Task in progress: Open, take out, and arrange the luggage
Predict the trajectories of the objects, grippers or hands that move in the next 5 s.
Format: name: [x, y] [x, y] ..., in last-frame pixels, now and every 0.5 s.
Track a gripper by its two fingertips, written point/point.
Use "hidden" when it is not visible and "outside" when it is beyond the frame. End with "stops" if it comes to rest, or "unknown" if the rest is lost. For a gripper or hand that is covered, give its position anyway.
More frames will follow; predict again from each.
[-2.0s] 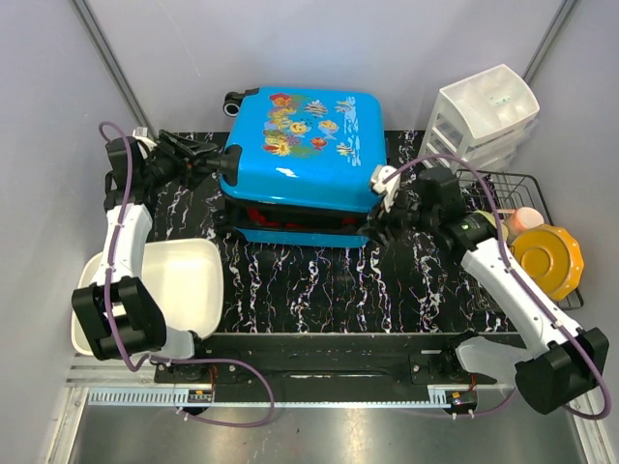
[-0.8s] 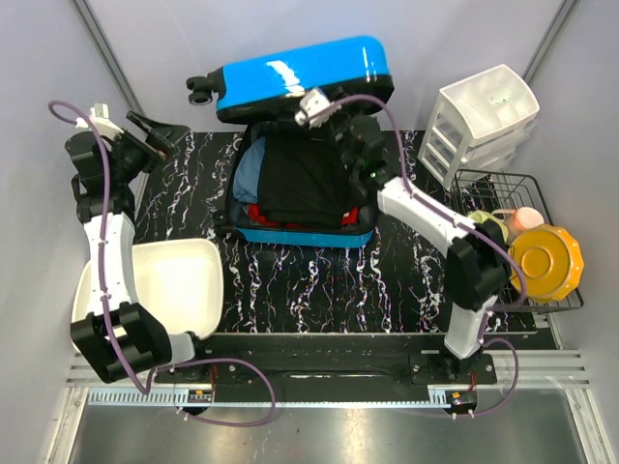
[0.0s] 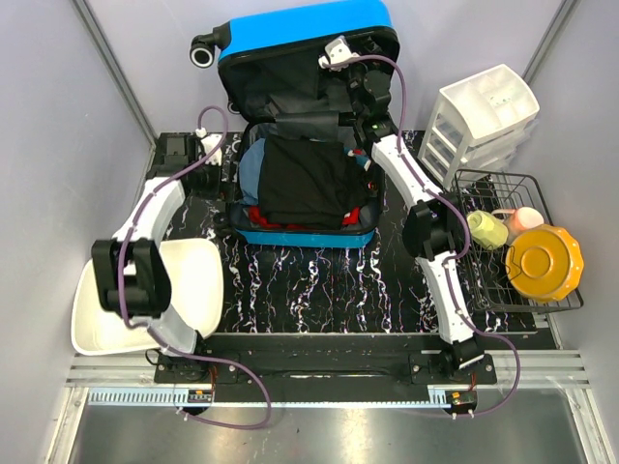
blue suitcase: [305, 124] [303, 132] [305, 138] [309, 137] [313, 136] stops
white plastic tub: [148, 296] [148, 296] [148, 296] [148, 296] [148, 296] [148, 296] [151, 290] [156, 280] stops
black drawstring garment: [304, 183] [302, 195] [300, 206] [305, 207] [311, 206] stops
blue garment: [264, 171] [258, 181] [255, 190] [258, 191] [264, 191] stops
teal and cream towel: [329, 176] [326, 188] [326, 201] [330, 202] [334, 200] stops
red folded garment: [305, 190] [302, 203] [300, 214] [305, 214] [311, 213] stops
robot's left gripper: [215, 193]/[242, 197] [235, 210]/[236, 210] [225, 224]/[226, 224] [228, 227]/[230, 227] [241, 225]/[253, 222] [183, 239]/[202, 240] [173, 248]/[191, 250] [190, 199]/[213, 205] [267, 208]/[285, 206] [261, 197]/[277, 189] [205, 183]/[229, 176]
robot's right gripper: [341, 49]/[372, 31] [342, 51]/[372, 31] [346, 52]/[376, 32] [348, 104]/[376, 79] [357, 191]/[380, 170] [358, 224]/[377, 204] [360, 229]/[379, 210] [360, 217]/[379, 201] [352, 209]/[369, 195] [327, 219]/[339, 203] [281, 251]/[287, 225]

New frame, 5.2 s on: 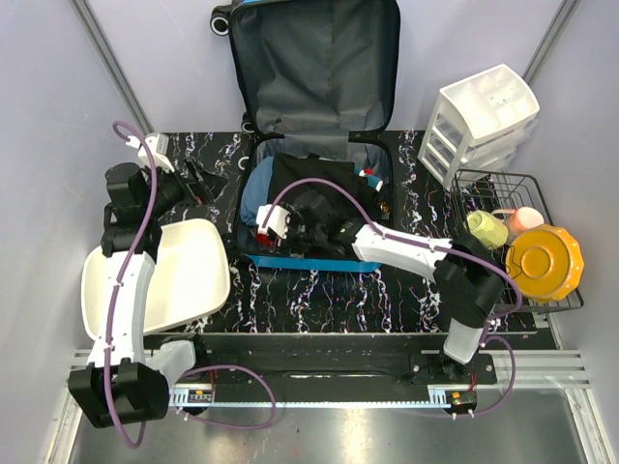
black drawstring garment: [313, 204] [317, 202] [322, 201] [324, 202] [286, 215] [221, 238] [172, 264] [159, 275] [146, 286] stops
robot's left gripper: [201, 182]/[227, 179] [213, 199]/[235, 190] [259, 206]/[274, 192] [288, 201]/[301, 184] [293, 198]/[294, 198] [198, 240]/[199, 240] [130, 290]/[132, 289] [99, 291]/[128, 287] [173, 234]/[192, 245] [219, 237]/[228, 246] [183, 256]/[183, 256]
robot's right gripper: [282, 249]/[287, 224] [288, 223]/[288, 223] [302, 197]/[302, 197] [297, 205]/[297, 205] [287, 219]/[297, 198] [298, 217]/[317, 185] [304, 215]/[325, 183] [309, 222]/[328, 191] [316, 233]/[335, 204] [323, 233]/[343, 205] [312, 208]/[330, 179]

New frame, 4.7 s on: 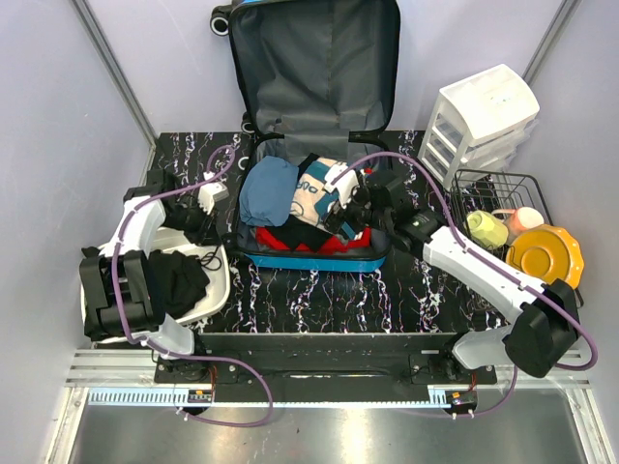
blue garment: [268, 191] [268, 191] [268, 191] [268, 191] [273, 189] [284, 189] [314, 192] [321, 197] stops
robot's left gripper: [221, 243]/[222, 244] [168, 259]/[179, 268] [164, 238]/[190, 249] [176, 220]/[202, 224] [214, 180]/[238, 182] [217, 169]/[240, 181] [246, 190]/[266, 199] [283, 189]/[295, 197] [303, 184]/[312, 193] [309, 183]/[309, 183] [328, 201]/[328, 201]
robot's right gripper: [326, 227]/[346, 198] [301, 205]/[317, 178] [266, 228]/[273, 199] [273, 207]/[273, 207] [291, 173]/[291, 172] [290, 179]/[290, 179] [336, 185]/[341, 188] [354, 174]/[375, 178] [346, 183]/[353, 184] [325, 196]/[328, 197] [321, 186]/[323, 187]

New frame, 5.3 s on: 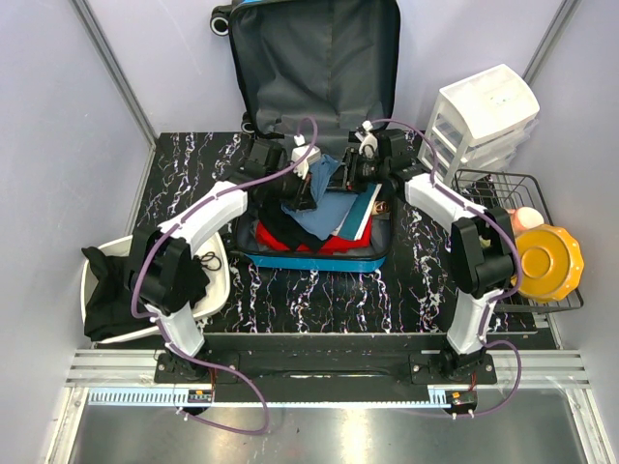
blue garment: [320, 200] [320, 200] [318, 198] [316, 195] [274, 192] [203, 266] [198, 266] stops
robot's left gripper: [317, 207]/[317, 207] [318, 207]/[318, 207] [296, 190]/[320, 208] [320, 198]/[324, 203] [267, 189]/[269, 190] [195, 261]/[197, 260] [193, 258]/[195, 257] [171, 225]/[203, 219] [181, 208]/[210, 204] [188, 206]/[215, 200] [246, 188]/[267, 182]
robot's right gripper: [323, 186]/[329, 189] [322, 178]/[333, 185] [334, 184]/[334, 184] [336, 183]/[336, 183] [330, 150]/[347, 153] [336, 152]/[355, 149] [337, 162]/[356, 158] [337, 198]/[353, 186] [317, 225]/[325, 206] [328, 213]/[328, 212] [327, 203]/[327, 203]

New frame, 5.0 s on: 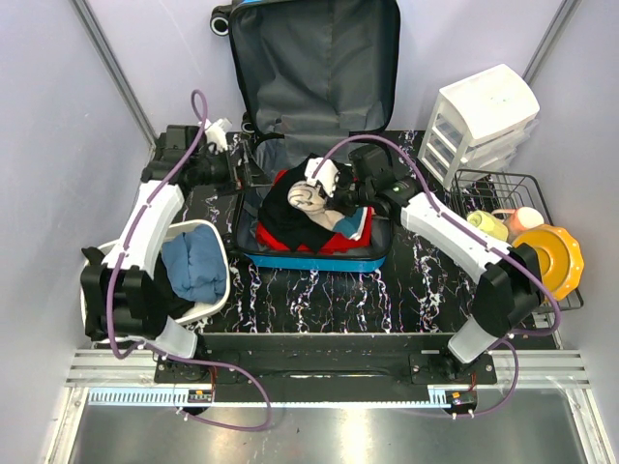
teal and cream towel: [329, 205] [315, 227] [286, 228] [163, 250] [133, 280] [123, 291] [123, 291] [126, 291] stops
robot's left gripper: [250, 189]/[271, 182] [275, 226]/[293, 213] [263, 223]/[263, 223] [145, 248]/[147, 248] [98, 304]/[103, 303] [95, 290]/[125, 291] [108, 278]/[136, 278] [151, 297]/[175, 296] [112, 230]/[150, 235] [157, 223]/[188, 225] [171, 223]/[201, 225]
robot's right gripper: [326, 205]/[326, 205] [306, 228]/[306, 228] [285, 237]/[287, 227] [273, 236]/[281, 201] [274, 242]/[283, 209] [278, 244]/[288, 212] [291, 236]/[303, 207] [314, 221]/[331, 197] [334, 202]/[352, 186] [292, 224]/[304, 206] [285, 242]/[294, 221]

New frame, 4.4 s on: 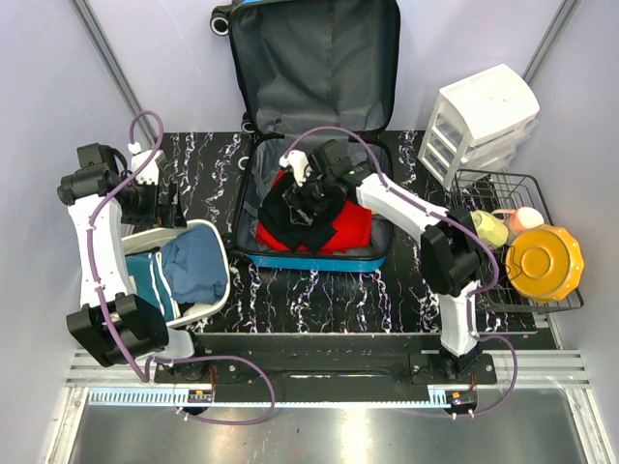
small black garment: [301, 204] [303, 204] [305, 199] [312, 191] [312, 194] [313, 199] [291, 208] [261, 219] [229, 235] [196, 254] [163, 273]
robot's left gripper: [154, 222]/[186, 225] [171, 223]/[201, 225] [177, 221]/[206, 224] [202, 201]/[227, 201] [257, 185]/[276, 170] [292, 208]/[312, 192] [314, 195]/[315, 194] [277, 210]/[279, 210] [176, 236]/[179, 236] [104, 294]/[118, 293] [98, 230]/[135, 242]
robot's right gripper: [293, 221]/[306, 203] [285, 240]/[294, 220] [295, 226]/[296, 225] [324, 194]/[325, 193] [329, 205]/[329, 205] [336, 211]/[336, 210] [336, 220]/[337, 219] [325, 232]/[338, 215] [325, 228]/[340, 208] [325, 227]/[339, 207] [332, 216]/[350, 197]

